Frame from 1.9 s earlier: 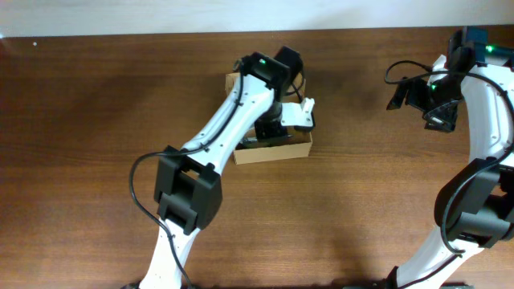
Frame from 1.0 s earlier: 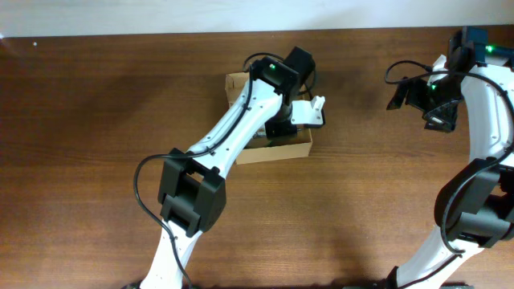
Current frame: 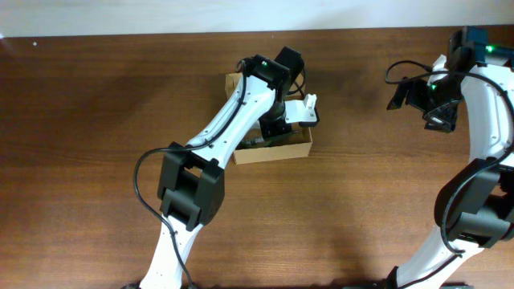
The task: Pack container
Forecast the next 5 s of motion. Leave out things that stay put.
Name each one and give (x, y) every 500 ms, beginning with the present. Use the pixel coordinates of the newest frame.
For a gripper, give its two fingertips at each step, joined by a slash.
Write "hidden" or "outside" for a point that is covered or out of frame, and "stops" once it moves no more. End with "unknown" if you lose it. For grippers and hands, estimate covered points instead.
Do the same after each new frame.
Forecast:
cardboard box with hinged lid: (269, 117) (269, 117) (269, 117) (269, 117) (269, 117) (270, 115) (273, 106) (274, 102) (272, 108) (270, 118) (269, 126)
robot's left gripper: (278, 132)/(280, 140) (276, 117)/(283, 135) (133, 31)/(151, 36) (169, 85)/(169, 85) (210, 100)/(210, 100) (235, 107)/(235, 107) (242, 72)/(242, 72) (243, 55)/(243, 55) (243, 60)/(243, 60) (249, 70)/(249, 70) (233, 108)/(233, 108)
robot's right gripper: (389, 108)/(423, 125) (389, 108)/(423, 125) (389, 100)/(422, 117) (376, 89)/(376, 89) (341, 101)/(341, 101) (325, 98)/(325, 98) (315, 93)/(315, 93) (308, 61)/(308, 61) (292, 67)/(292, 67) (291, 87)/(291, 87) (301, 123)/(301, 123)

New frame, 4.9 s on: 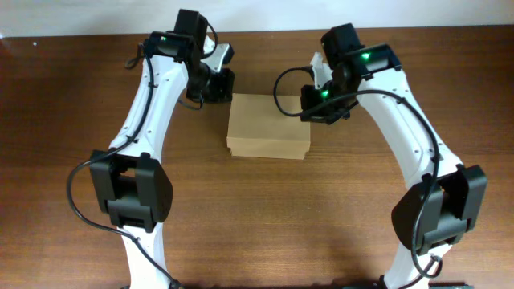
robot's left gripper: (232, 100)/(232, 100) (244, 128)/(244, 128) (241, 123)/(241, 123) (181, 55)/(183, 55) (123, 44)/(182, 55) stops
robot's right gripper: (303, 120)/(303, 120) (301, 132)/(301, 132) (305, 129)/(305, 129) (383, 75)/(383, 75) (390, 99)/(452, 96) (383, 95)/(444, 92) (392, 74)/(453, 75) (427, 137)/(476, 153) (403, 181)/(443, 196) (397, 187)/(437, 202) (397, 187)/(437, 202)

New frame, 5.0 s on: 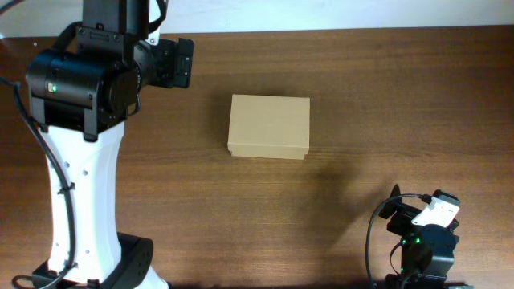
robot's left gripper: (123, 44)/(181, 55) (104, 91)/(164, 99) (95, 158)/(147, 151) (109, 200)/(153, 189) stops

